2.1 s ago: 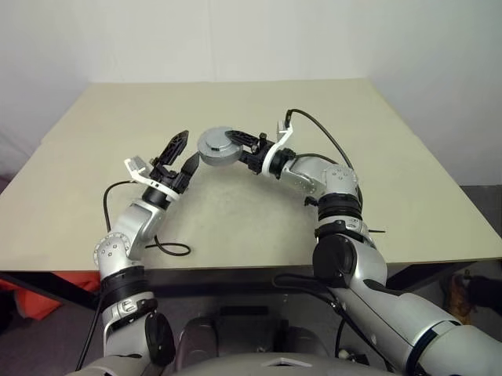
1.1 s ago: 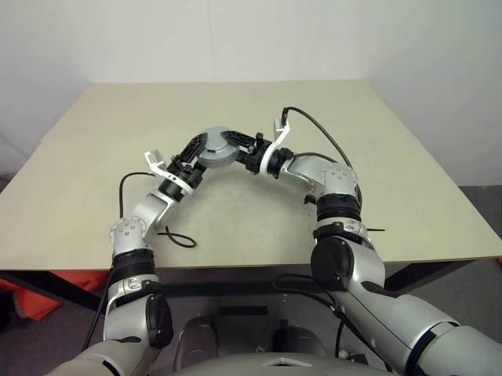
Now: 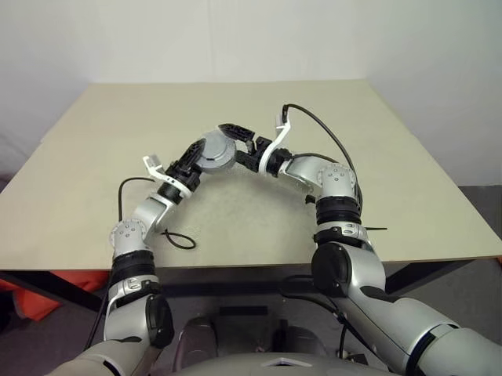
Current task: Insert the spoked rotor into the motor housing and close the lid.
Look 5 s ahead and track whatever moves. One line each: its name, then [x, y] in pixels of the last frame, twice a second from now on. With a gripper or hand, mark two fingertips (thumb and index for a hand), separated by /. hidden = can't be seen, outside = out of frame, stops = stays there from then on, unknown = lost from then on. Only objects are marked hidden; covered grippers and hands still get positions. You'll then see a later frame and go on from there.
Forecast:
silver motor housing with rotor: [215, 154] [198, 165] [198, 156] [199, 158] [198, 157] [198, 157] [198, 157] [199, 157] [209, 162] [245, 177] [246, 181]
gray round lid: [215, 150] [217, 167] [224, 168] [224, 168] [224, 168] [224, 168] [224, 168] [225, 169] [232, 172] [251, 165] [259, 162]
left gripper: [206, 139]/[209, 156] [160, 138]/[167, 151] [160, 141]/[166, 155] [162, 140]/[167, 153] [162, 140]/[167, 153] [163, 141]/[167, 154] [164, 141]/[169, 153] [167, 140]/[171, 152] [168, 141]/[173, 154] [169, 143]/[173, 154] [174, 146]/[177, 158]
right gripper: [218, 125]/[229, 154] [228, 126]/[238, 150] [228, 131]/[238, 154] [228, 131]/[238, 154] [228, 133]/[238, 156] [228, 133]/[238, 155] [228, 133]/[238, 155] [229, 133]/[239, 155] [230, 133]/[241, 154] [230, 135]/[242, 155] [233, 137]/[246, 157]
human hand: outside outside outside outside outside outside outside [264, 101]/[256, 97] [207, 149]/[193, 149] [230, 155]/[212, 169] [279, 158]/[264, 162]

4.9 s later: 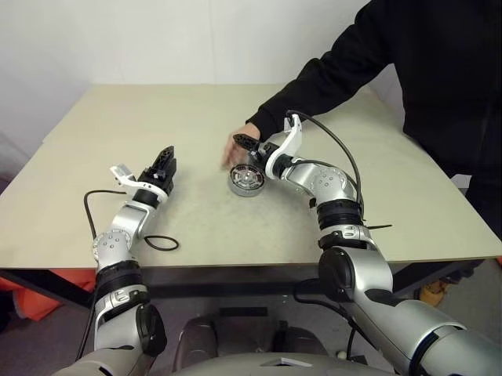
gray round lid: [258, 161] [260, 162] [260, 162] [260, 162] [262, 162] [260, 162] [260, 162] [258, 162] [261, 167] [267, 174] [271, 186]
left gripper: [173, 146]/[176, 158] [179, 146]/[180, 157] [212, 165]/[202, 163] [220, 173]/[207, 160] [224, 178]/[212, 166] [231, 190]/[219, 176] [229, 191]/[217, 178] [228, 194]/[217, 182] stops
right gripper: [233, 136]/[246, 157] [235, 139]/[249, 157] [248, 161]/[261, 155] [264, 159]/[286, 151] [280, 187]/[278, 154] [263, 200]/[263, 168] [253, 196]/[254, 169] [246, 193]/[248, 168] [245, 189]/[248, 167] [246, 186]/[249, 166] [251, 199]/[249, 177]
human hand: [240, 161]/[224, 167] [436, 146]/[424, 143] outside outside [474, 139]/[468, 136] [459, 127]/[453, 125] [460, 129]/[455, 127] [460, 129]/[454, 127] [455, 126]/[450, 124] stops

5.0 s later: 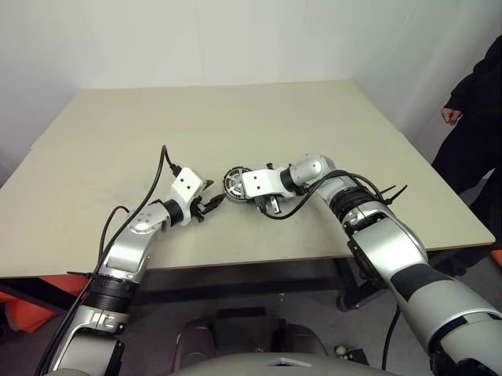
gray round lid: [271, 186] [267, 189] [272, 190] [278, 190] [276, 189] [275, 187] [273, 184] [259, 181] [245, 179] [239, 177] [240, 178]
left gripper: [226, 194]/[214, 182] [224, 195]/[213, 182] [225, 190]/[214, 177] [227, 184]/[216, 172] [229, 187]/[218, 176] [227, 188]/[216, 177] [224, 189]/[213, 178] [220, 189]/[208, 179] [215, 189]/[203, 180] stops
right gripper: [251, 199]/[249, 177] [248, 201]/[246, 179] [254, 185]/[258, 179] [265, 166]/[273, 180] [267, 184]/[278, 202] [266, 183]/[274, 194] [263, 180]/[269, 174] [247, 177]/[259, 169] [232, 174]/[249, 163] [225, 173]/[245, 160] [224, 178]/[244, 164]
human hand: [452, 124]/[446, 122] [450, 125]/[445, 123] [457, 127]/[451, 125] [464, 130]/[458, 128] [468, 129]/[462, 127] [465, 129]/[460, 127] stops

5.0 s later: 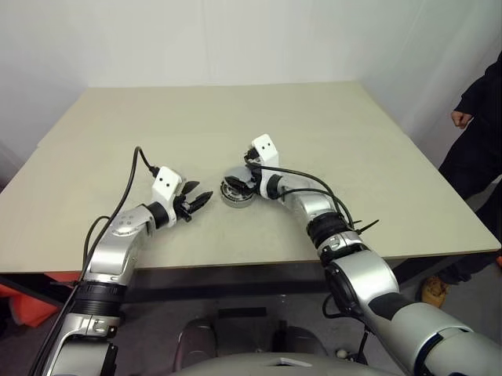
silver motor housing with rotor: [237, 191] [238, 192] [239, 192] [241, 193] [242, 195] [244, 198] stops
gray round lid: [240, 178] [239, 180] [239, 182] [241, 186] [242, 188] [244, 191] [247, 193] stops
left gripper: [213, 191]/[200, 182] [210, 193]/[197, 185] [206, 196]/[193, 188] [203, 199]/[191, 191] stops
right gripper: [224, 178]/[244, 164] [226, 180]/[244, 166] [227, 181]/[244, 167] [231, 184]/[245, 171] [232, 188]/[245, 173] [235, 193]/[246, 176] [238, 196]/[248, 178] stops

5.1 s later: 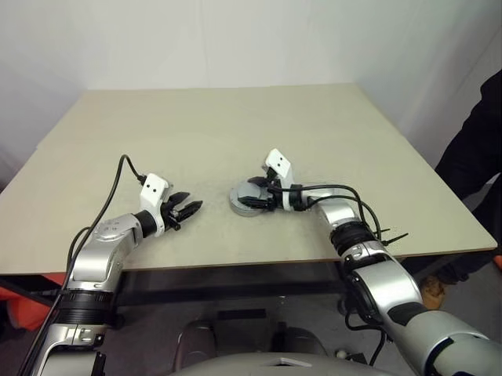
left gripper: [202, 201]/[190, 193] [202, 203]/[190, 195] [203, 203]/[190, 195] [204, 203]/[191, 196] [205, 204]/[192, 196] [206, 203]/[192, 195] [206, 203]/[192, 195] [208, 201]/[195, 194] [212, 198]/[199, 192] [225, 193]/[214, 189] [227, 195]/[217, 193]

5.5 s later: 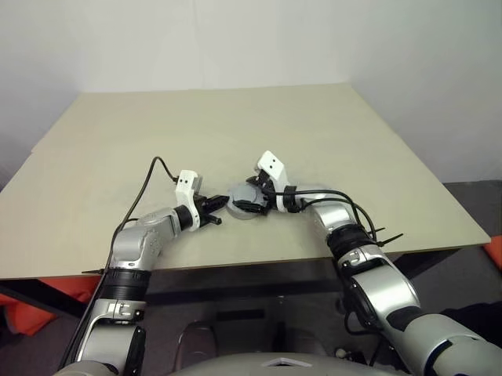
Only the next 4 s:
silver motor housing with rotor: [245, 202] [247, 203] [249, 204] [248, 203] [244, 200] [240, 196] [237, 189] [227, 165] [219, 158]
gray round lid: [245, 197] [247, 198] [249, 199] [248, 198] [244, 195] [240, 191] [237, 184] [226, 160] [218, 153]
left gripper: [229, 197]/[220, 197] [232, 197]/[223, 197] [234, 197]/[224, 197] [233, 197]/[224, 197] [229, 197]/[220, 197] [224, 194]/[216, 195] [212, 180]/[206, 185] [202, 166]/[200, 176] [199, 150]/[205, 165]
right gripper: [232, 202]/[246, 180] [253, 190]/[263, 181] [269, 181]/[278, 186] [254, 193]/[270, 205] [233, 188]/[250, 206] [235, 186]/[245, 200] [233, 177]/[242, 193] [223, 152]/[232, 170] [215, 144]/[224, 164]

